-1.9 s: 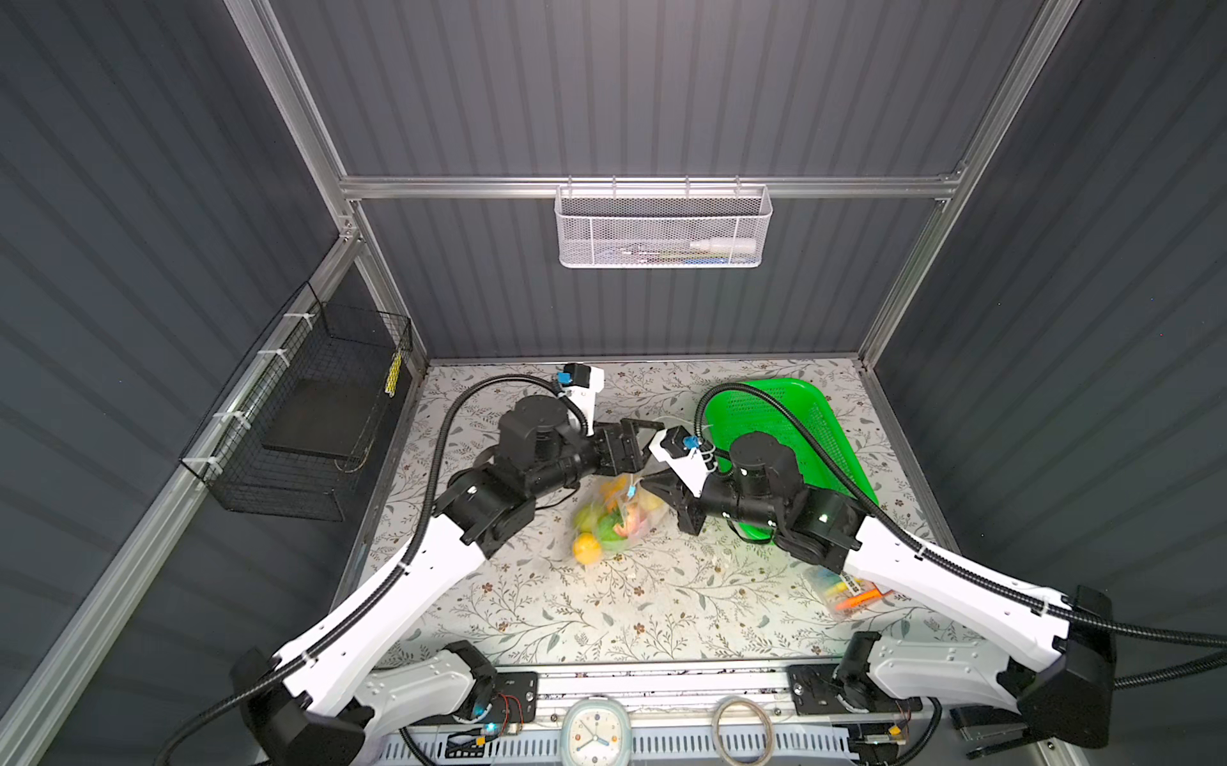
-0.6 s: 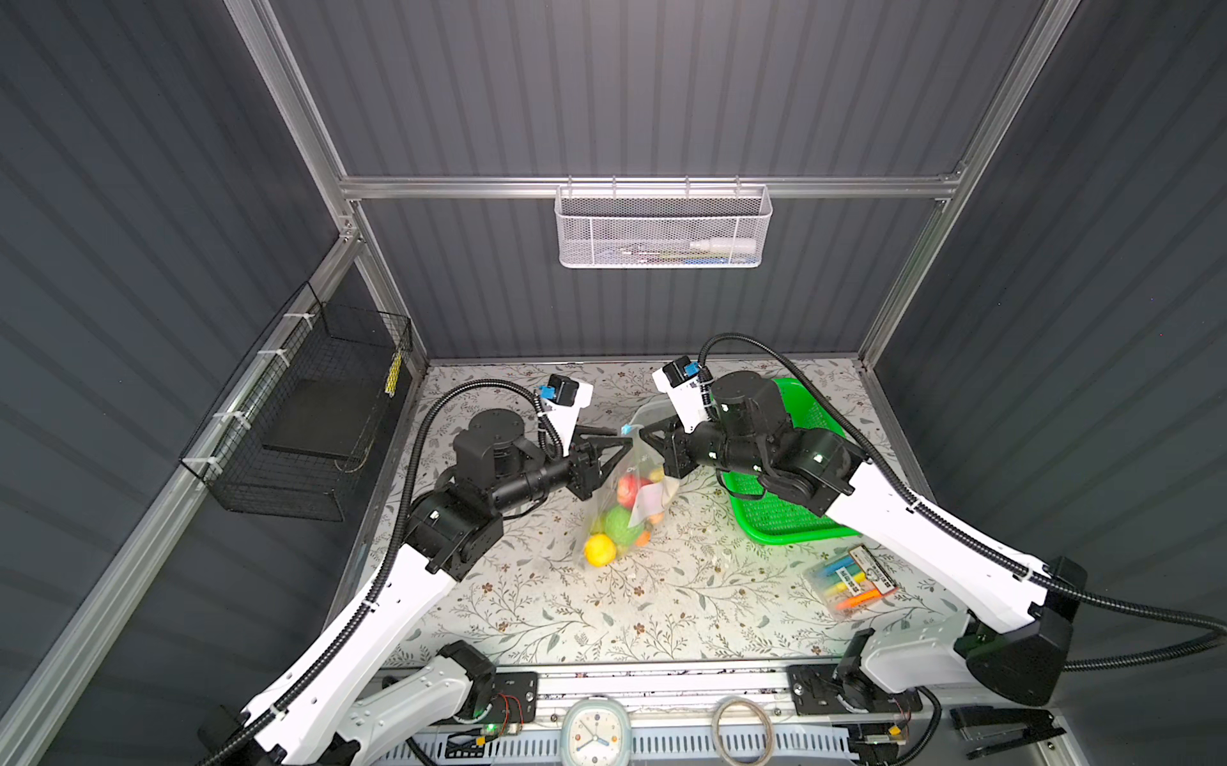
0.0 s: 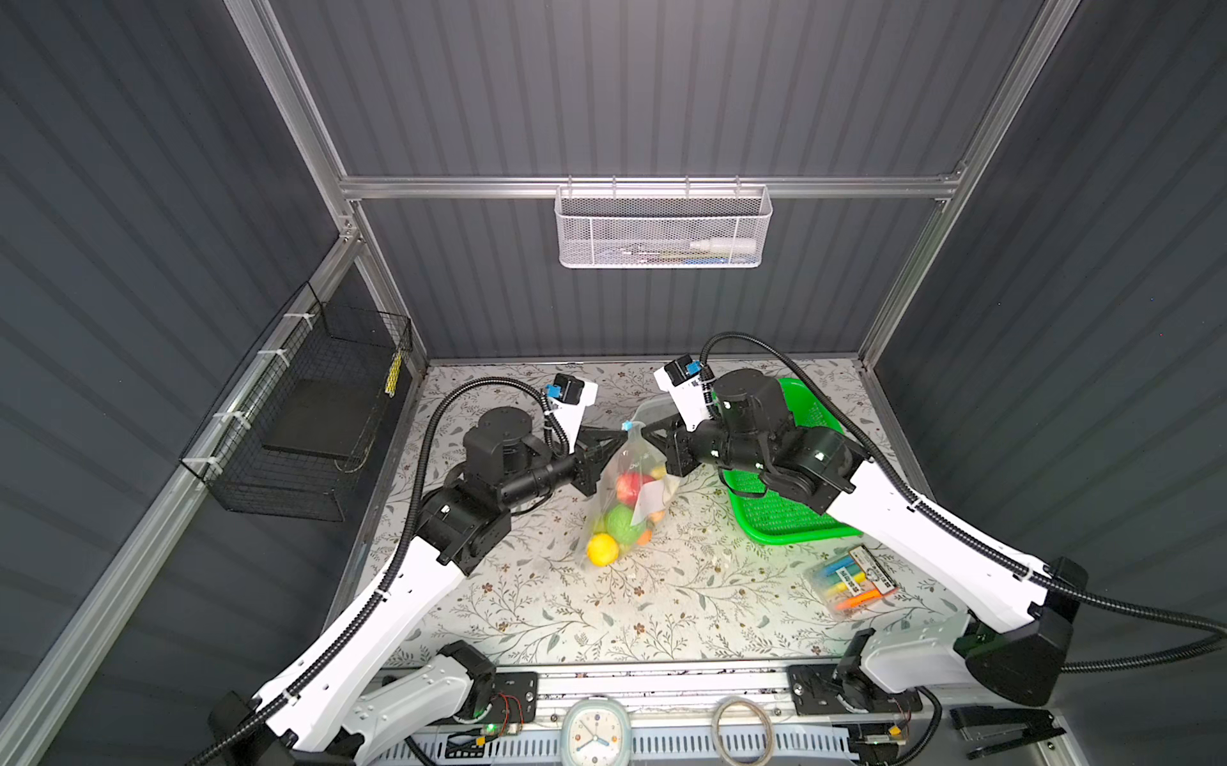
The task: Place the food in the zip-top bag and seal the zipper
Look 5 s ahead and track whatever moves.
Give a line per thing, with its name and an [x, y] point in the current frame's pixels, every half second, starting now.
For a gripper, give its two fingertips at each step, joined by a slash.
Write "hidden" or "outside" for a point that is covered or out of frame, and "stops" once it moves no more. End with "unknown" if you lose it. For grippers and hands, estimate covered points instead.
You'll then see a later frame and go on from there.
clear zip-top bag of food: [633, 488] [634, 502] [635, 513] [635, 513] [637, 513] [633, 509] [631, 507] [633, 507] stops
robot's left gripper: [626, 436]/[627, 436] [631, 427]/[632, 427] [647, 451]/[647, 451] [651, 454]/[651, 455] [646, 450]/[646, 451] [643, 447]/[644, 447] [644, 443]/[644, 443] [646, 444]/[646, 444] [639, 436]/[640, 437] [643, 431]/[646, 435] [654, 442]/[664, 454]
robot's right gripper: [643, 433]/[643, 432] [646, 440]/[651, 435] [664, 447]/[673, 420] [651, 452]/[653, 425] [650, 455]/[650, 439] [652, 448]/[652, 444] [649, 450]/[650, 440] [649, 445]/[649, 438] [652, 442]/[652, 439] stops

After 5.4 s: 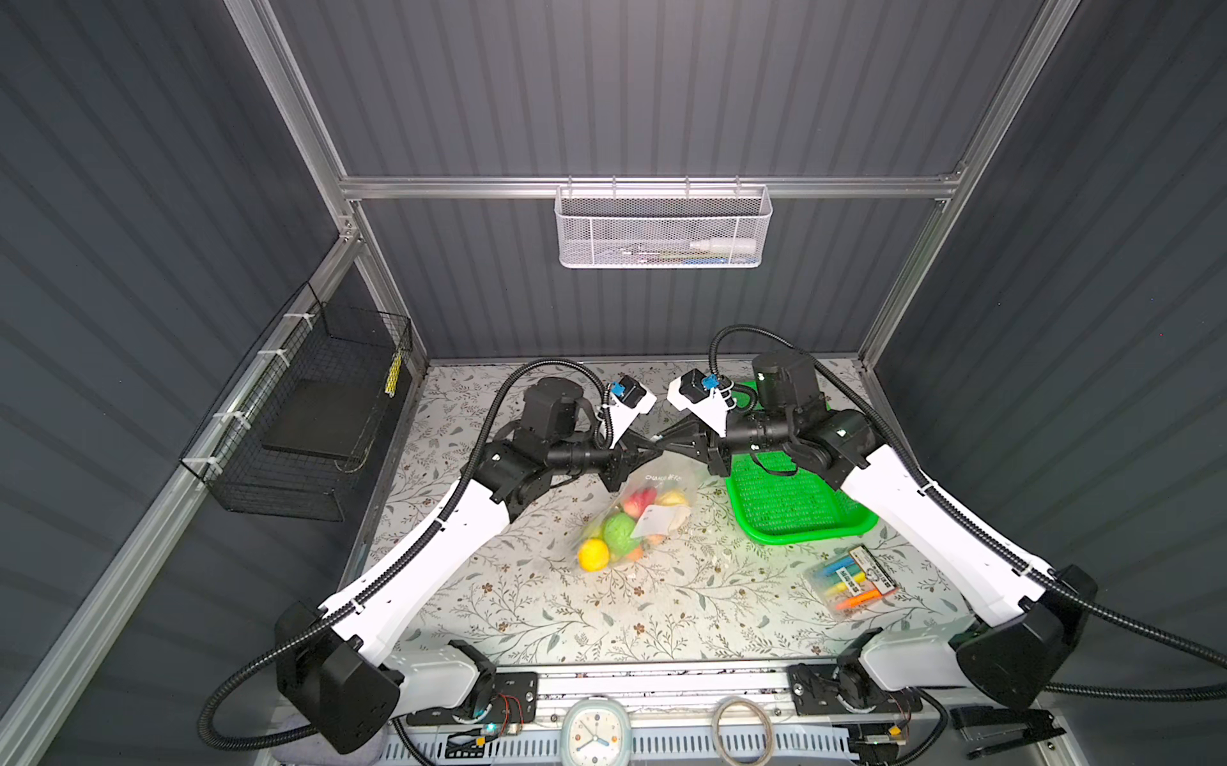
clear zip-top bag of food: [638, 511] [635, 506] [630, 500] [627, 484] [627, 481] [628, 482] [629, 478] [633, 473] [632, 473] [628, 477] [626, 481]
robot's left gripper: [660, 449]/[660, 449] [651, 449]/[652, 450] [632, 438]/[633, 439] [607, 424]/[608, 424] [598, 419]/[599, 420] [598, 419]/[599, 420] [606, 419]/[607, 420] [621, 426]/[621, 426] [621, 426]/[622, 427] [619, 430]/[619, 431] [627, 440]/[627, 440]
robot's right gripper: [658, 444]/[659, 440] [658, 445]/[658, 442] [672, 449]/[673, 446] [692, 461]/[693, 458] [712, 475]/[714, 473] [725, 479]/[727, 476] [727, 485]/[732, 479] [708, 485]/[723, 468] [713, 464]/[714, 464] [718, 459]/[732, 446] [695, 453]/[707, 437]

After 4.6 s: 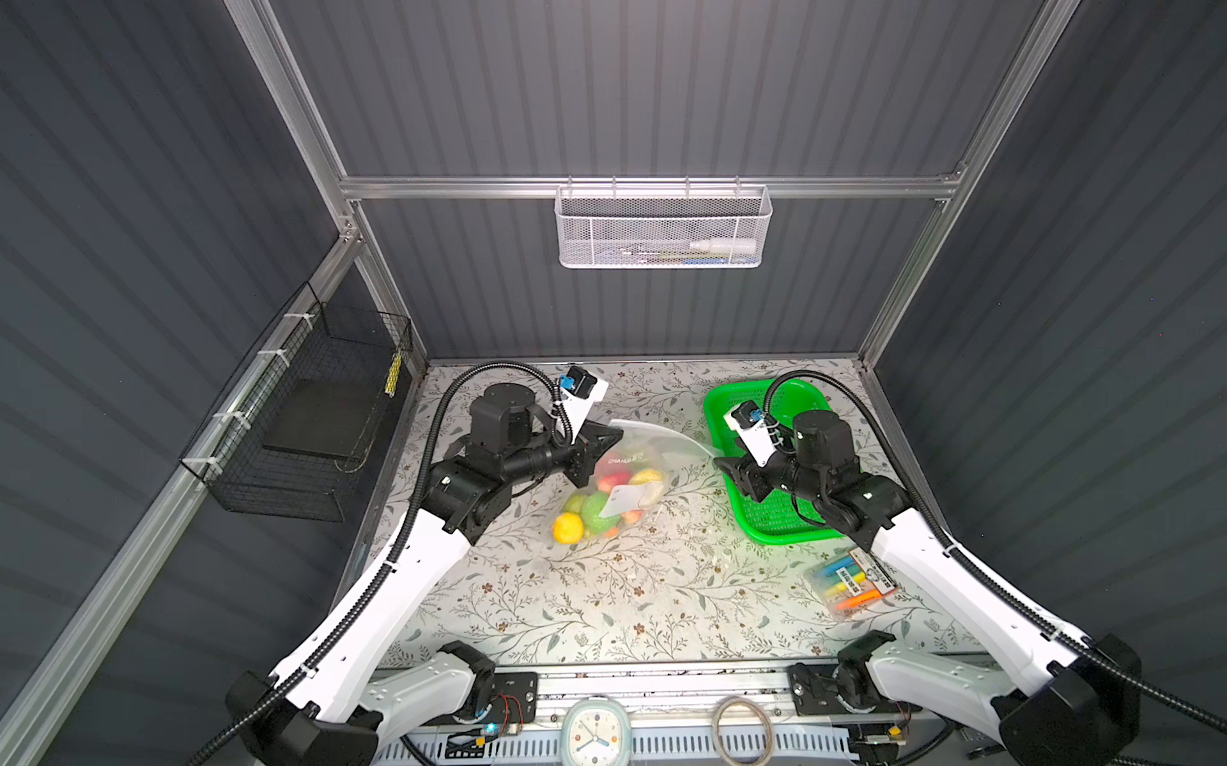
clear zip-top bag of food: [627, 479] [625, 482] [657, 493] [650, 528] [638, 507] [626, 486] [623, 479] stops
green plastic basket: [788, 460] [788, 460] [788, 460] [788, 460] [788, 460] [788, 460] [788, 460] [788, 460] [777, 463] [745, 473] [738, 475]
robot's left gripper: [621, 434]/[622, 434] [627, 440]/[627, 440] [623, 444]/[623, 444] [607, 472]/[608, 472] [555, 447]/[603, 460] [535, 441]/[587, 450] [533, 444]/[585, 452] [539, 448]/[590, 454] [529, 450]/[581, 454] stops
robot's right gripper: [715, 461]/[735, 442] [694, 449]/[698, 444] [707, 445]/[707, 444] [692, 502]/[692, 501] [665, 445]/[665, 444] [633, 414]/[637, 412] [652, 392]/[678, 381] [708, 459]/[739, 452] [697, 484]/[724, 482] [653, 497]/[677, 494] [720, 438]/[751, 438]

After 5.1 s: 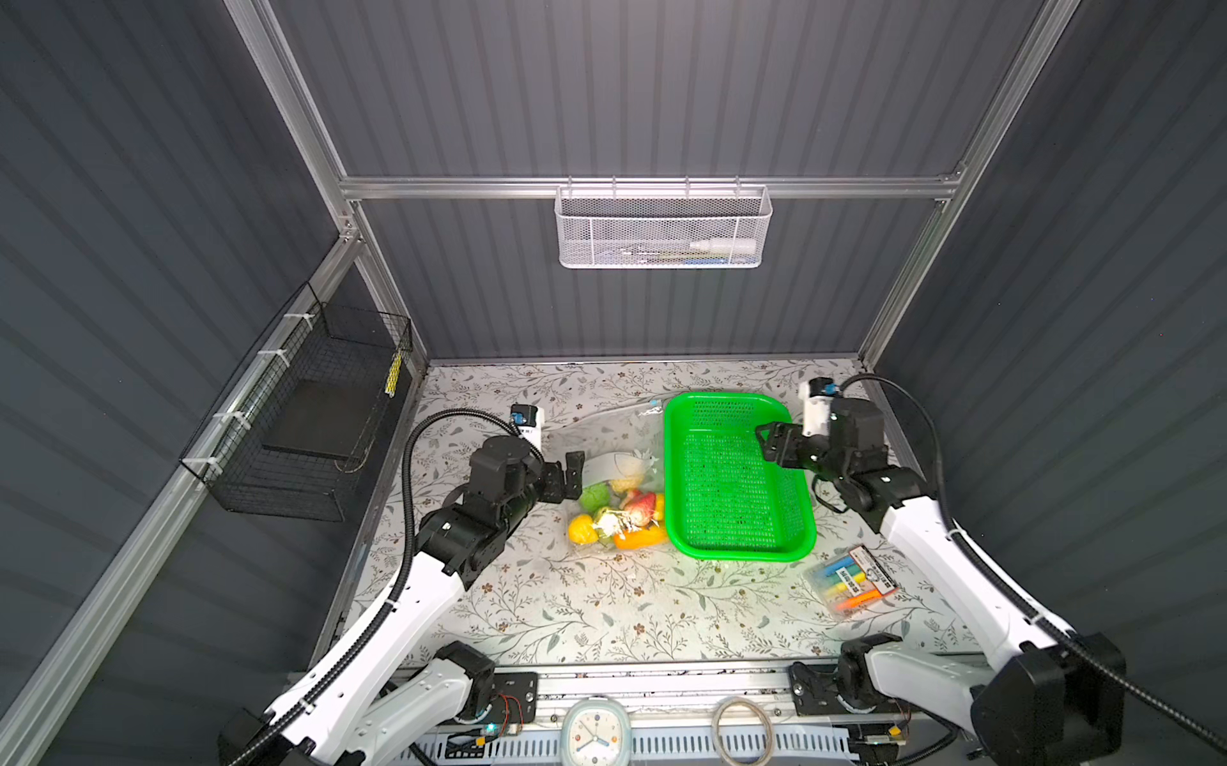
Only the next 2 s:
robot's left gripper: [529, 450]/[580, 454] [489, 469]/[535, 457] [463, 473]/[507, 455] [460, 473]/[505, 461] [469, 477]/[513, 470]
robot's right gripper: [756, 430]/[789, 434] [824, 469]/[858, 486] [807, 465]/[841, 479] [801, 442]/[844, 450] [807, 448]/[853, 457]

